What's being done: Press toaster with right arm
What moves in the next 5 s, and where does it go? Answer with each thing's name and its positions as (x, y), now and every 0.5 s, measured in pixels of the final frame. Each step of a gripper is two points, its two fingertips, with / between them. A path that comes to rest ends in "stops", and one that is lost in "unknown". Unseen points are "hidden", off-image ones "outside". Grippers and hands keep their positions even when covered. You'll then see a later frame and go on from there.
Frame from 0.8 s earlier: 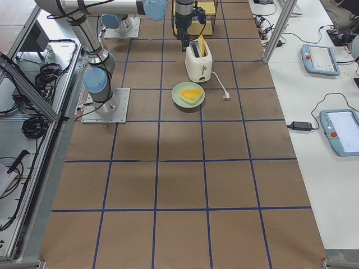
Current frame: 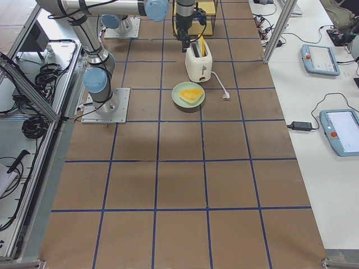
black robot gripper: (185, 52)/(184, 46) (197, 59)/(190, 54) (204, 63)/(196, 61) (203, 64)/(201, 64) (203, 69)/(201, 69) (203, 73)/(202, 72) (204, 72)/(202, 71) (204, 72)/(203, 72) stops

